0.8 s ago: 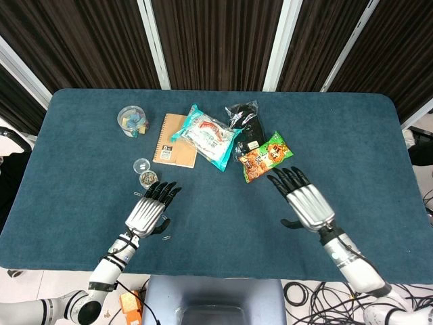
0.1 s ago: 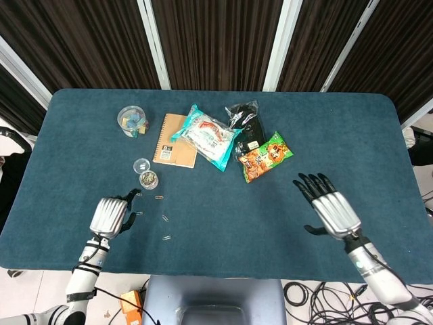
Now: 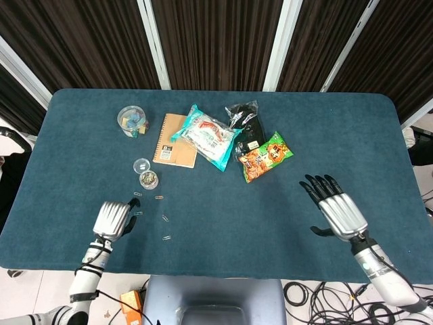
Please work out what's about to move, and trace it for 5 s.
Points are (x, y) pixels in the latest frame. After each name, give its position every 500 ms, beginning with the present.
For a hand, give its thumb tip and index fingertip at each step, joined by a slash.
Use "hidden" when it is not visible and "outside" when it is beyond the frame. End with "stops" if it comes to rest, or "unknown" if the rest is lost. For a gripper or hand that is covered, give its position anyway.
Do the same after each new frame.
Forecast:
metal paper clip: (139, 213) (139, 213) (139, 213) (139, 213) (139, 214) (138, 215) (138, 213) (142, 197) (146, 186) (148, 178) hidden
left robot hand: (135, 217)/(139, 204) (139, 215)/(140, 206) (140, 216)/(141, 209) (140, 216)/(140, 210) (139, 215)/(140, 211) (139, 216)/(140, 212) (139, 215)/(139, 211) (143, 198)/(144, 194) (147, 187)/(147, 183) (148, 179)/(149, 174) (152, 183)/(154, 178)
right robot hand: (311, 227)/(300, 182) (314, 229)/(303, 184) (315, 230)/(304, 185) (314, 230)/(303, 186) (314, 230)/(303, 185) (314, 230)/(304, 185) (315, 229)/(304, 184) (319, 227)/(309, 183) (323, 225)/(314, 180) (325, 224)/(317, 178) (326, 224)/(319, 178)

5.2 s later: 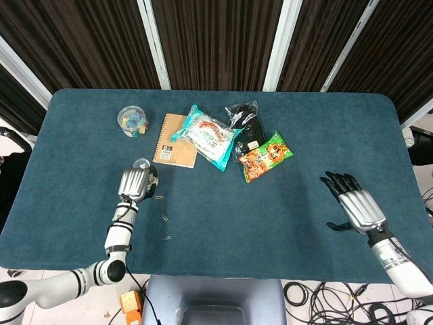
metal paper clip: (159, 197) (159, 197) (158, 198) (158, 199) (159, 201) (158, 202) hidden hidden hidden (150, 179) (150, 179)
left robot hand: (154, 185)/(157, 181) (162, 204)/(164, 194) (157, 201)/(158, 196) (158, 202)/(159, 197) (159, 203)/(160, 199) (158, 204)/(160, 200) (159, 189)/(160, 185) (150, 178)/(150, 174) (149, 179)/(150, 175) (150, 179)/(153, 165) (131, 216)/(137, 180)
right robot hand: (327, 223)/(320, 177) (328, 225)/(321, 179) (329, 225)/(321, 179) (327, 225)/(320, 179) (327, 225)/(320, 179) (327, 226)/(320, 180) (329, 225)/(323, 179) (333, 224)/(327, 178) (330, 225)/(323, 179) (329, 226)/(322, 179) (338, 238)/(336, 191)

